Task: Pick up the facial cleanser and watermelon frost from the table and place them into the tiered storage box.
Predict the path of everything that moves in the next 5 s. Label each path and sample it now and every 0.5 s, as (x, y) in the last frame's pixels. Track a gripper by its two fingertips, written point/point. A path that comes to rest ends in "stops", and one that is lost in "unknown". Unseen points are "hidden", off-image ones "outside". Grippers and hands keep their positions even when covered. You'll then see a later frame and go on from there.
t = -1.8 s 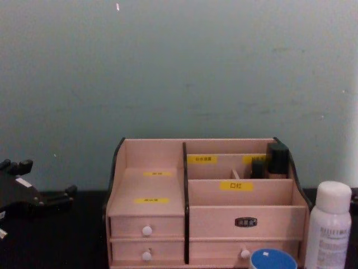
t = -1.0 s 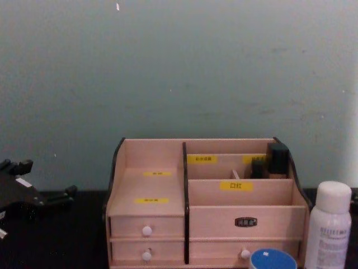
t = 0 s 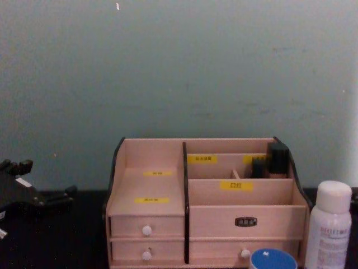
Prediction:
white spray bottle: (329, 238) (329, 238) (329, 238) (329, 238) (329, 238) (329, 238) (329, 238) (328, 238) (327, 239) (328, 211) (330, 175)
robot's right gripper: (347, 193)/outside outside outside (354, 241)/outside (321, 242)/(355, 218) (308, 239)/(342, 217) (306, 236)/(340, 215) (309, 233)/(336, 216) (312, 231)/(332, 218) (324, 214)/(345, 202) (317, 158)/(337, 150)

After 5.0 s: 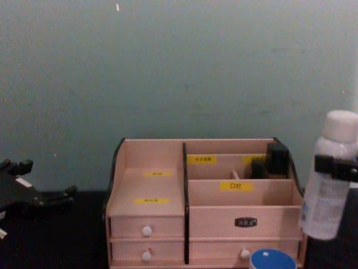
white spray bottle: (330, 175) (295, 134) (256, 120) (245, 122) (235, 123) (224, 125) (223, 135) (222, 146) (221, 156) (222, 161) (222, 163)
robot's right gripper: (317, 158)/(337, 150) (281, 120)/(301, 113) (242, 106)/(261, 101) (224, 108)/(243, 104) (215, 110)/(234, 105) (211, 113)/(229, 108) (210, 121)/(228, 116) (208, 131)/(226, 126) (207, 146)/(225, 140) (208, 151)/(226, 145) (208, 153)/(226, 147)

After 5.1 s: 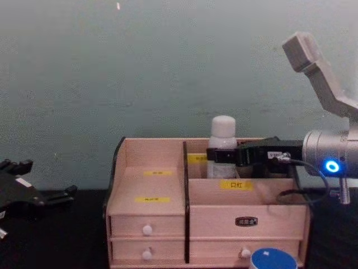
robot's right gripper: (208, 153)/(226, 147) (205, 154)/(229, 146) (202, 155)/(233, 145) (206, 136)/(237, 127) (228, 125)/(259, 114) (258, 194)/(289, 174) (264, 249)/(293, 222) (260, 266)/(289, 237) outside/(280, 241) outside/(279, 246) outside/(280, 250)

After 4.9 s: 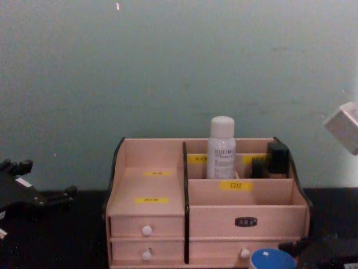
frosted jar with blue lid: (273, 268) (272, 268) (272, 268) (260, 240) (244, 205) (229, 170) (191, 145) (161, 143) (150, 156) (149, 162) (150, 167)
robot's right gripper: outside/(279, 249) outside/(279, 249) outside/(275, 253) outside/(275, 251) (247, 224)/(268, 205) (220, 155)/(243, 142) (175, 130)/(198, 120) (144, 129)/(167, 120) (133, 143)/(156, 134) (132, 160)/(155, 151) (134, 162)/(157, 153)

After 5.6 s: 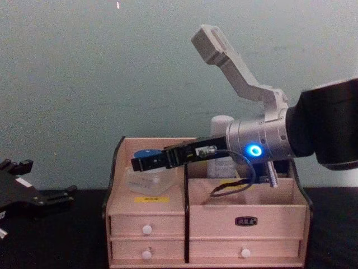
robot's right gripper: (131, 164)/(162, 152) (131, 164)/(163, 151) (139, 121)/(173, 111) (223, 103)/(259, 95) (296, 114)/(337, 108) (316, 152)/outside (313, 169)/(357, 164) stops

